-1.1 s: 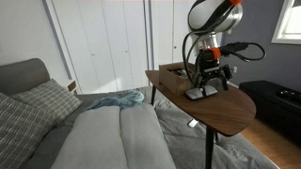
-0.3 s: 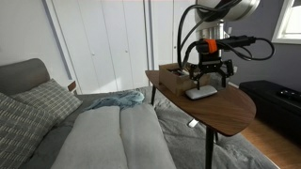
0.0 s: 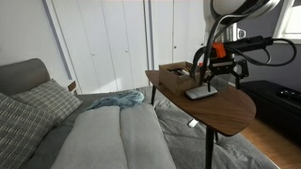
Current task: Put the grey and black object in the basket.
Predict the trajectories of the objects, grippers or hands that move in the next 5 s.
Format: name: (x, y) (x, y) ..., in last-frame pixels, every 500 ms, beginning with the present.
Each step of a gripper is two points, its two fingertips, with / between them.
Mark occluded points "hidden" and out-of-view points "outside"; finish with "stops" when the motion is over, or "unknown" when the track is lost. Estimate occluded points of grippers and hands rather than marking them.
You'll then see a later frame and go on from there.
grey and black flat case: (201, 92) (201, 92) (201, 92) (201, 92) (201, 92) (201, 92) (201, 92) (201, 92) (201, 92) (202, 92) (206, 81)
gripper: (236, 89)/(210, 91) (236, 91)/(210, 90) (233, 92)/(210, 88) (233, 94)/(212, 88) (215, 88)/(198, 82) (204, 85)/(189, 79) (202, 90)/(187, 84) (200, 96)/(186, 88) (202, 101)/(189, 92) (201, 99)/(192, 93) (207, 91)/(197, 84)

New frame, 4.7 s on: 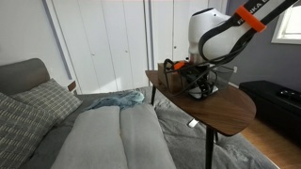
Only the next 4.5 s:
grey and black flat case: (203, 92) (207, 76) (212, 61) (217, 49) (222, 47) (224, 46) (223, 48) (222, 50) (219, 56) (217, 59)
gripper: (202, 98)/(193, 92) (207, 83)/(196, 77) (206, 62)/(195, 54) (222, 57)/(213, 47) (223, 54)/(217, 43) (220, 45)/(218, 34) (217, 47)/(215, 37) (218, 49)/(217, 41) (216, 56)/(216, 49) (215, 61)/(214, 53)

